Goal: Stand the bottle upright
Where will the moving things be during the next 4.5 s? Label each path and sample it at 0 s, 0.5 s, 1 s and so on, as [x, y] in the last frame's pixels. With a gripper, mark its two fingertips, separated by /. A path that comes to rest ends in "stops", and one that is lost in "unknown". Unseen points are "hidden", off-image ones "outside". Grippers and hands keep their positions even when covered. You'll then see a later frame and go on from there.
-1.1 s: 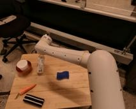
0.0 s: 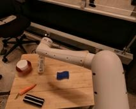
robot's right gripper: [42, 54]/[38, 54] [42, 54]/[38, 53] [42, 53]/[38, 53] [42, 52]/[38, 52] [42, 51]/[38, 51] [42, 51]/[38, 51] [44, 51]/[36, 52] [45, 51]/[34, 52] [44, 52]/[33, 54] [43, 53]/[32, 54]

